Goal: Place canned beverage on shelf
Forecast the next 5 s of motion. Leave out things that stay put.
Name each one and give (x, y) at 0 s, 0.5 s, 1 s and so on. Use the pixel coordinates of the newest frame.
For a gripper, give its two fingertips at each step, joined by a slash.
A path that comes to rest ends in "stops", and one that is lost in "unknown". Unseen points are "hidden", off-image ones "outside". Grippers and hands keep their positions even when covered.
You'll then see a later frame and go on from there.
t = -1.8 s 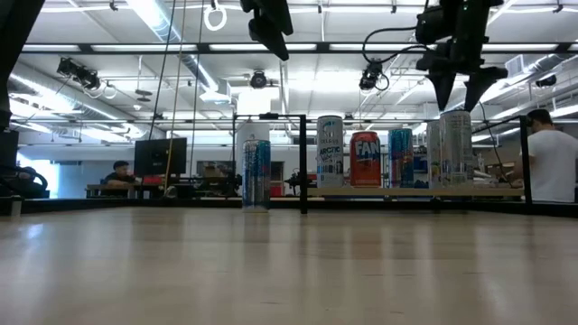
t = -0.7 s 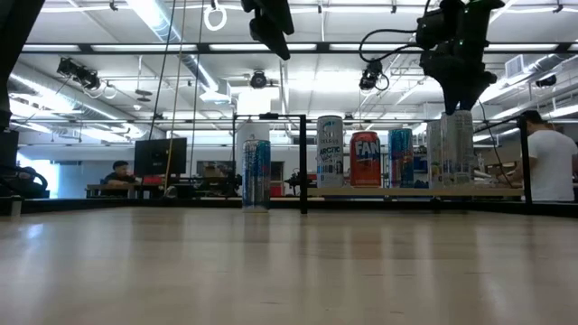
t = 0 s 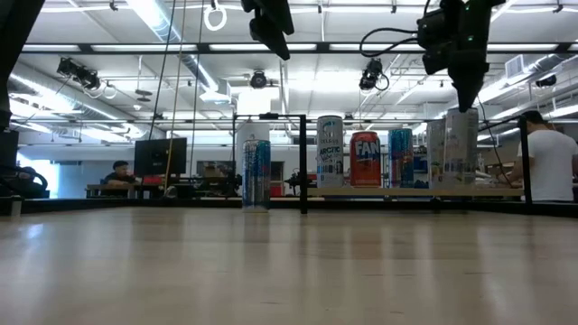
robot's right gripper: (464, 112)/(466, 115) (471, 112)/(470, 117) (472, 112)/(470, 117) (472, 113)/(470, 119) (475, 112)/(475, 118) (462, 111)/(482, 117) (460, 115)/(488, 116) (462, 120)/(483, 121) (466, 119)/(473, 122) (471, 119)/(466, 123) (472, 119)/(460, 124)

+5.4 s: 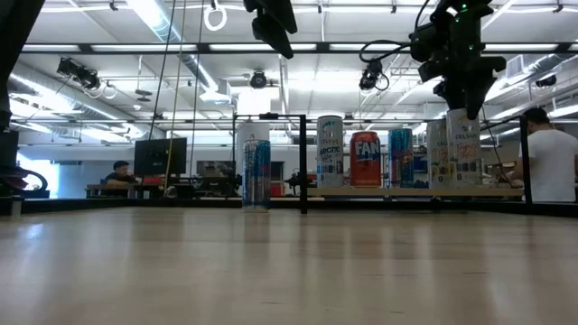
robot's right gripper: (471, 119)/(457, 124) (470, 119)/(456, 124) (469, 118)/(459, 124) (470, 119)/(459, 124) (467, 120)/(457, 124) (467, 120)/(457, 124) (465, 120)/(455, 124) (461, 121)/(454, 125) (458, 119)/(453, 124) (468, 119)/(460, 124) (471, 117)/(462, 125)

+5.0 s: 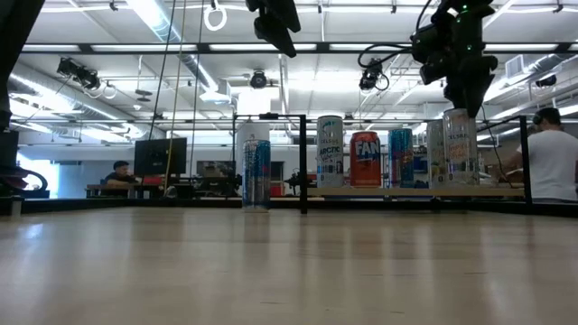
robot's left gripper: (293, 56)/(297, 33) (293, 56)/(297, 33) (293, 56)/(297, 33) (293, 56)/(297, 33) (293, 56)/(297, 33) (293, 56)/(297, 33) (293, 56)/(297, 33) (293, 56)/(297, 33) (293, 56)/(297, 33) (278, 67)/(283, 46) (257, 80)/(265, 62)
robot's right gripper: (471, 117)/(462, 125) (464, 119)/(472, 124) (452, 119)/(474, 124) (446, 119)/(473, 124) (456, 120)/(468, 124) (463, 119)/(462, 124) (461, 117)/(460, 124) (463, 117)/(462, 125) (446, 98)/(450, 105) (423, 62)/(429, 86) (407, 32)/(399, 67)

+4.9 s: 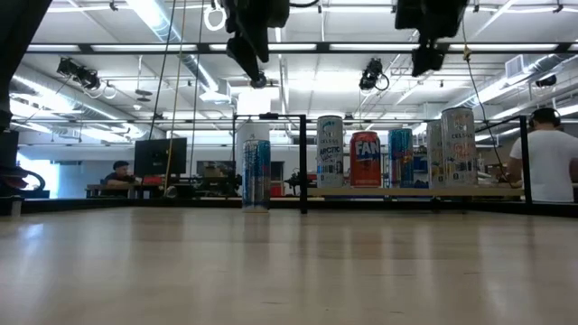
robot's left gripper: (257, 80)/(265, 62) (250, 78)/(256, 63) (253, 84)/(260, 72) (241, 125)/(251, 119) (238, 149)/(252, 143) (237, 178)/(255, 173) (245, 170)/(263, 163) (249, 167)/(266, 161) (246, 180)/(264, 175) (248, 181)/(264, 177) (252, 180)/(262, 177)
robot's right gripper: (419, 40)/(413, 74) (396, 7)/(377, 44) (379, 25)/(360, 54) (390, 49)/(371, 77) (389, 63)/(371, 90) (383, 59)/(365, 86) (378, 57)/(361, 83) (379, 55)/(361, 82) (379, 54)/(360, 81) (377, 52)/(358, 80) (374, 55)/(358, 81)

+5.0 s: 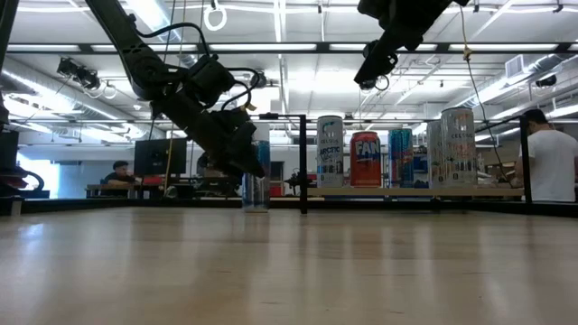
blue and silver Red Bull can: (256, 176) (262, 174) (280, 127) (297, 85) (304, 66) (312, 46) (309, 51) (306, 58) stops
robot's left gripper: (252, 180)/(262, 177) (260, 177)/(268, 172) (267, 149)/(270, 138) (300, 91)/(298, 76) (310, 64)/(306, 45) (313, 59)/(308, 39) (311, 65)/(306, 45) (307, 72)/(302, 53) stops
robot's right gripper: (374, 55)/(358, 81) (372, 55)/(357, 82) (351, 47)/(340, 75) (349, 19)/(330, 51) outside/(313, 20) outside/(300, 15) (305, 7)/(288, 40) (304, 0)/(289, 32) (305, 3)/(290, 35) (304, 10)/(293, 33) (304, 11)/(294, 33)

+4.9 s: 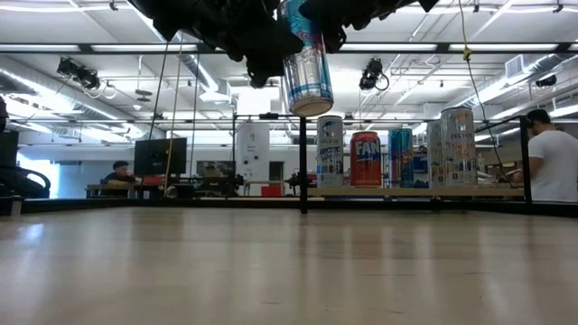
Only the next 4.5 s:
blue and silver Red Bull can: (305, 56) (310, 62) (340, 51) (380, 51) (396, 103) (403, 138) (404, 150) stops
robot's left gripper: (307, 71)/(302, 51) (309, 75)/(300, 51) (295, 97)/(289, 74) (299, 91)/(293, 68) (309, 75)/(304, 52) stops
robot's right gripper: (304, 10)/(294, 33) (306, 14)/(296, 36) (327, 10)/(321, 28) (378, 18)/(380, 26) (389, 85)/(398, 89) (395, 114)/(406, 116) (396, 127)/(409, 128) (391, 128)/(406, 130) (388, 128)/(404, 131) (381, 113)/(398, 116)

